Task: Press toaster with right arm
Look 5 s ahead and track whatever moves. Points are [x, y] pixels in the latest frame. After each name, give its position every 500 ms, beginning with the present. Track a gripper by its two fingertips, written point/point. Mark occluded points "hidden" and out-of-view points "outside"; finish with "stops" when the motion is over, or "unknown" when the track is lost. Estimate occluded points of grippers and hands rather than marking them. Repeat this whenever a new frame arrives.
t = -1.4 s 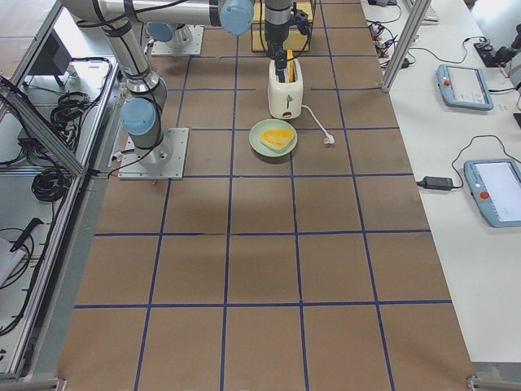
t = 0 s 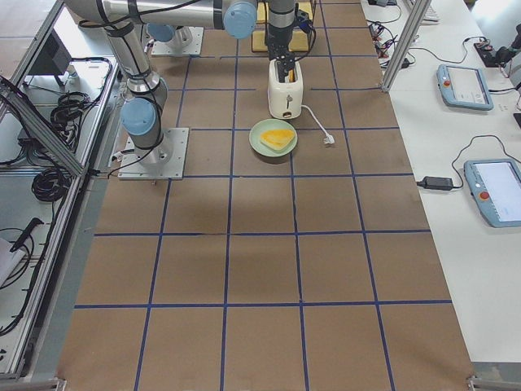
black robot gripper: [282, 82]/[285, 78] [282, 88]/[287, 86] [282, 93]/[289, 94] [283, 97]/[290, 98] [285, 101]/[291, 101] [286, 104]/[291, 104] [287, 107]/[291, 107] stops

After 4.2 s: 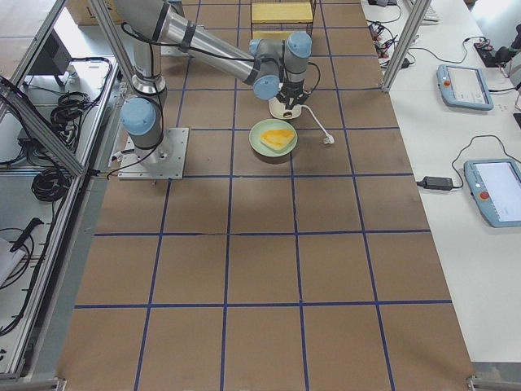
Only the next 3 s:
black robot gripper: [288, 109]/[291, 109] [288, 109]/[292, 109] [289, 110]/[293, 110] [289, 110]/[293, 110] [284, 98]/[292, 98] [278, 92]/[288, 91] [272, 87]/[284, 85]

